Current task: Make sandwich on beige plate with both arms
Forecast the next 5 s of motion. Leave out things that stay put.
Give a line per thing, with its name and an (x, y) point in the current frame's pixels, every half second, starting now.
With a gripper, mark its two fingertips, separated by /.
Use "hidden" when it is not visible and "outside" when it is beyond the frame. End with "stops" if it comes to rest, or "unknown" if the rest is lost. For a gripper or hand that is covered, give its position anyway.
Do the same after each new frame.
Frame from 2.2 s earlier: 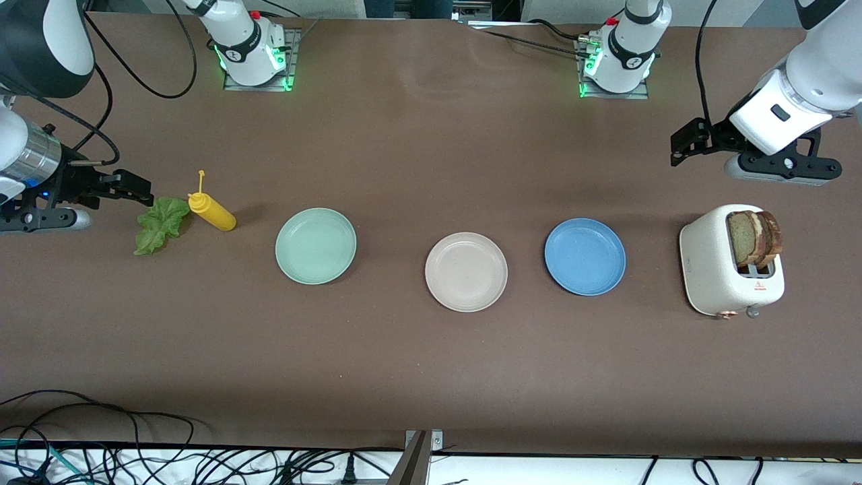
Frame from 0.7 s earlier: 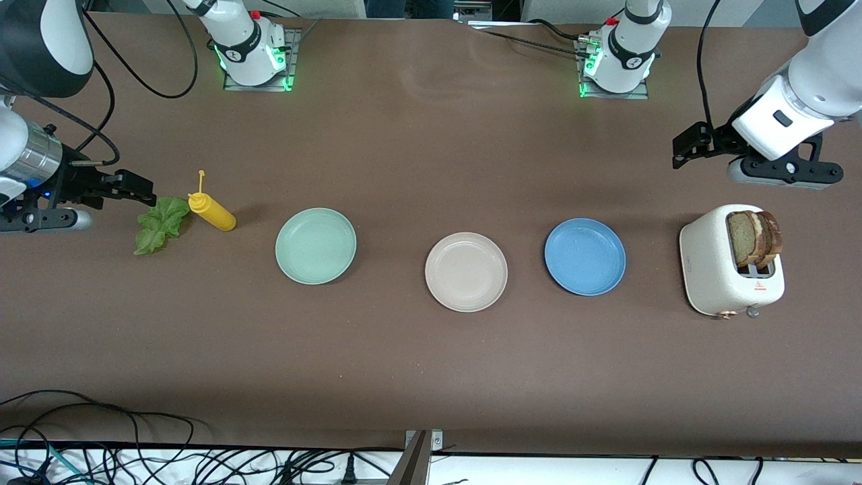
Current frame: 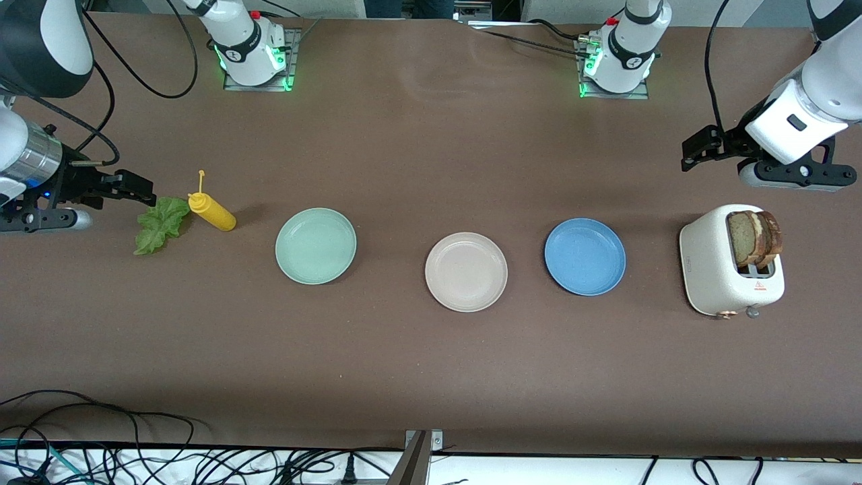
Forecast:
light brown bread slice: (739, 241) (739, 241) (739, 241) (739, 241) (739, 241) (739, 241) (739, 241) (739, 241) (739, 238) (739, 231) (719, 225)
robot's left gripper: (685, 166)/(737, 170) (699, 176)/(750, 179) (729, 198)/(780, 197) (745, 225)/(795, 224) (741, 246)/(788, 246) (730, 240)/(774, 239) (722, 238)/(761, 237) (734, 233)/(748, 232) (744, 227)/(750, 227) (765, 212)/(770, 212) (742, 211)/(746, 211)

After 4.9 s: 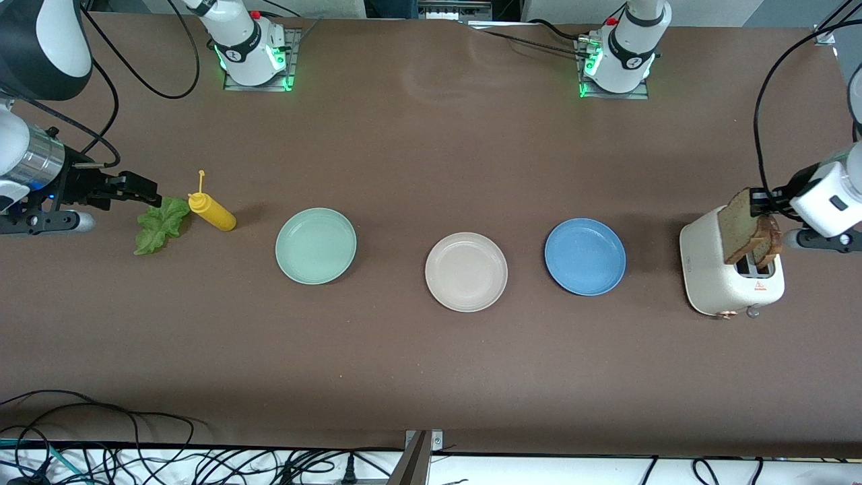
light brown bread slice: (738, 226) (660, 221) (554, 205) (486, 251) (463, 264) (464, 267) (468, 270) stops
robot's left gripper: (755, 211)/(759, 211) (672, 205)/(676, 206) (569, 194)/(572, 195) (496, 244)/(499, 244) (475, 259)/(477, 260) (477, 260)/(479, 262) (480, 260)/(492, 271) (493, 262)/(513, 280) (534, 262)/(555, 282) (547, 253)/(579, 270) (579, 247)/(619, 262)

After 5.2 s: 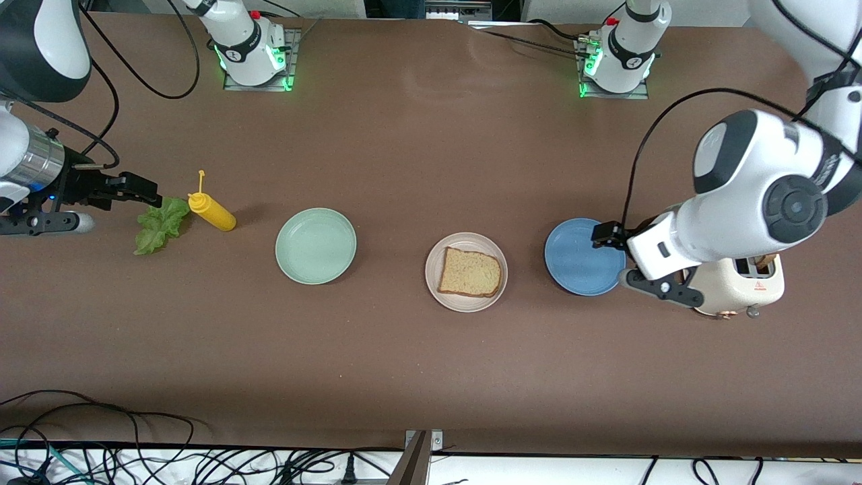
robot's left gripper: (595, 243)/(637, 258) (641, 222)/(688, 235) (680, 211)/(728, 220) (730, 200)/(783, 203) (719, 190)/(770, 192) (713, 180)/(765, 184) stops
robot's right gripper: (111, 206)/(158, 203) (111, 206)/(158, 203) (111, 206)/(158, 203) (111, 206)/(158, 203) (111, 206)/(158, 203) (111, 206)/(158, 203) (112, 206)/(158, 203) (112, 206)/(158, 203) (105, 207)/(150, 206) (82, 221)/(120, 219) (106, 231)/(142, 229)

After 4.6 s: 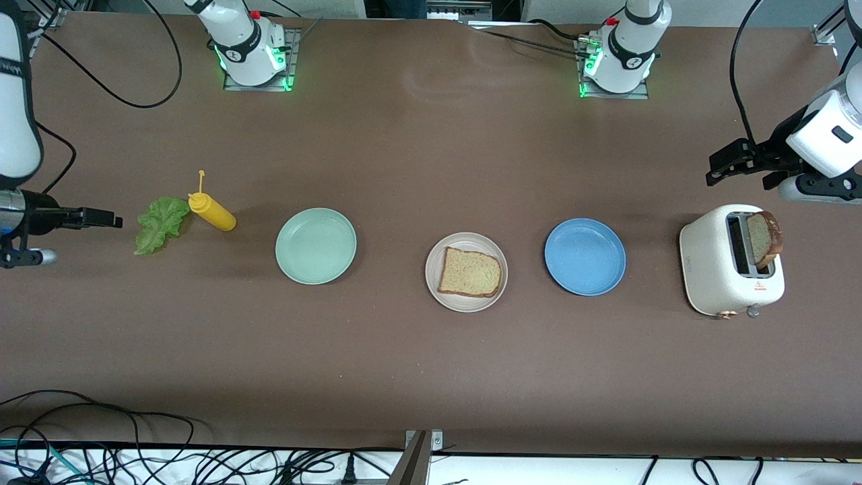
green lettuce leaf: (162, 224) (162, 224) (162, 224) (162, 224) (162, 221) (136, 221) (157, 212) (223, 204) (350, 229) (431, 258) (458, 268)
robot's right gripper: (82, 224)/(120, 222) (113, 230)/(148, 228) (133, 222)/(166, 220) (139, 228)/(168, 226) (153, 228)/(156, 228) (127, 230)/(129, 230) (106, 217)/(108, 217) (201, 206)/(203, 206) (340, 232)/(341, 232) (422, 260)/(423, 261) (446, 271)/(447, 272)

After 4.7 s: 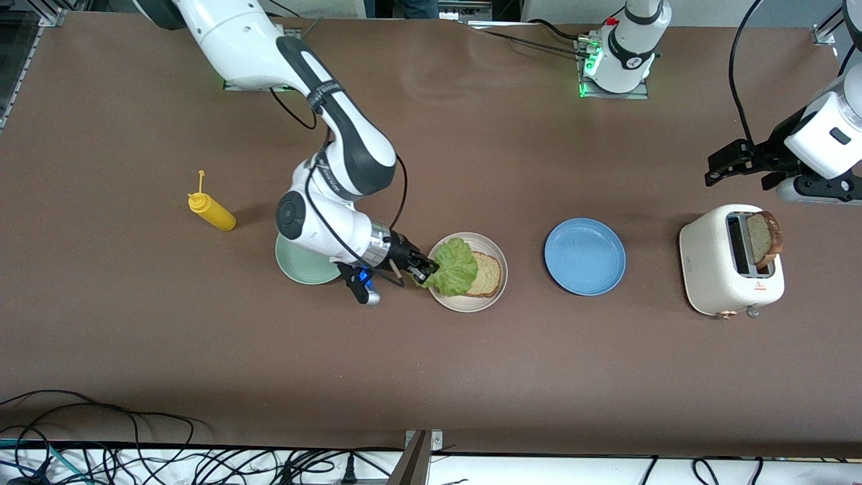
green lettuce leaf: (451, 267) (462, 268) (472, 269) (473, 269) (468, 268) stops
robot's right gripper: (434, 266)/(435, 267) (448, 270)/(449, 271) (458, 265)/(459, 267) (458, 265)/(460, 269) (453, 262)/(466, 285) (413, 256)/(432, 285) (290, 232)/(326, 249) (184, 240)/(225, 234) (146, 242)/(177, 219) (140, 229)/(156, 195) (168, 228)/(174, 191)

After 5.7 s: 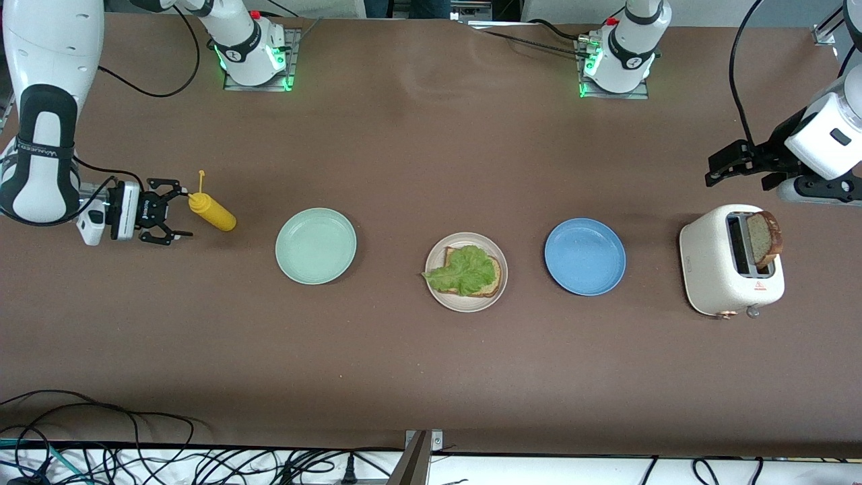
yellow mustard bottle: (211, 210) (213, 211) (216, 214) (226, 225) (238, 243) (307, 253) (355, 256) (383, 264) (390, 271) (357, 278) (318, 283)
robot's right gripper: (193, 231)/(198, 196) (208, 228)/(213, 195) (221, 221)/(223, 205) (230, 231)/(232, 222) (239, 248)/(240, 242) (290, 258)/(292, 252) (335, 256)/(337, 251) (372, 268)/(372, 264) (385, 270)/(385, 267) (353, 280)/(353, 275) (260, 276)/(262, 271)

